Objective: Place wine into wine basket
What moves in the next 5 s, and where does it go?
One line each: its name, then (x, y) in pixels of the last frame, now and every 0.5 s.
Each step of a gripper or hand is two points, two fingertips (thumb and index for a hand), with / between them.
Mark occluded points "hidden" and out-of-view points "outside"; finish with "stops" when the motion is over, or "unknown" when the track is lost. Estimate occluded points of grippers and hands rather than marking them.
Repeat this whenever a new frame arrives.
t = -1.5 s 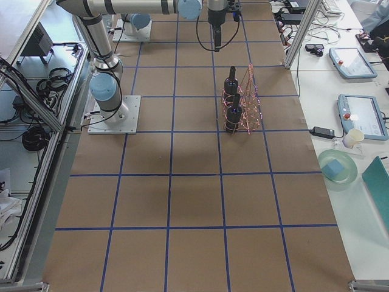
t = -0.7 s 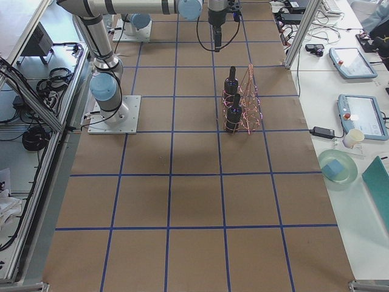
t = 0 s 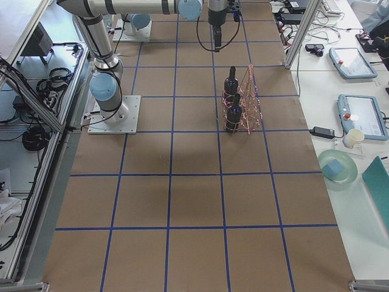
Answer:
dark wine bottle: hidden hidden hidden hidden (229, 6) (224, 12) (217, 20) (210, 28) (208, 30) stops
robot's left gripper: outside outside outside outside outside outside (219, 9)/(220, 11) (213, 13)/(214, 16) (212, 15)/(213, 18) stops

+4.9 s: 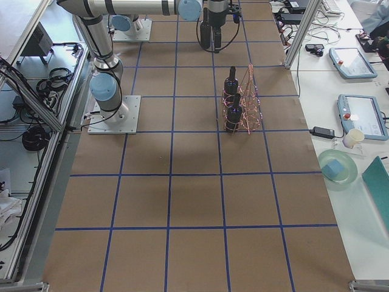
human hand: outside outside outside outside (371, 16)/(371, 19) (356, 15)/(355, 19) (337, 13)/(334, 18) outside outside outside outside
robot's left gripper: (210, 15)/(211, 19) (212, 1)/(214, 9) outside outside outside outside outside outside outside outside outside
robot's right gripper: (215, 41)/(217, 53) (215, 41)/(216, 53) (216, 41)/(217, 53) (218, 38)/(219, 50) (221, 24)/(220, 35) (216, 8)/(213, 18) (209, 4)/(206, 14) (208, 4)/(206, 14) (207, 6)/(208, 15) (206, 9)/(207, 18) (206, 12)/(206, 21)

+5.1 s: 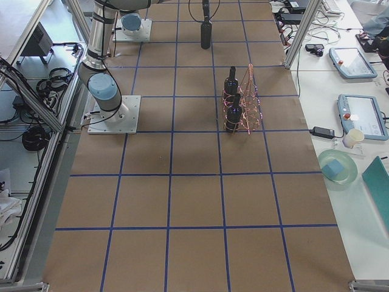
dark wine bottle: (206, 32) (206, 31) (204, 41) (201, 53) (200, 67) (203, 80) (223, 82) (234, 84) (236, 87) (236, 91) (236, 96)
robot's right gripper: (206, 12)/(206, 21) (206, 16)/(206, 19) (207, 15)/(207, 18) (204, 31)/(204, 34) (196, 50)/(197, 55) (203, 59)/(205, 64) (229, 57)/(231, 62) (237, 66)/(239, 71) (239, 68)/(242, 73) (238, 71)/(241, 76) (237, 80)/(240, 85)

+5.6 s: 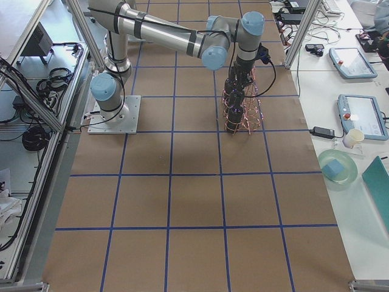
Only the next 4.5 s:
robot's right gripper: (239, 84)/(242, 89) (235, 73)/(242, 86) (222, 43)/(225, 55) (208, 27)/(208, 38) (201, 32)/(202, 41) (205, 32)/(205, 43) (205, 30)/(205, 42) (205, 29)/(206, 41) (214, 27)/(215, 39) (215, 28)/(216, 40)

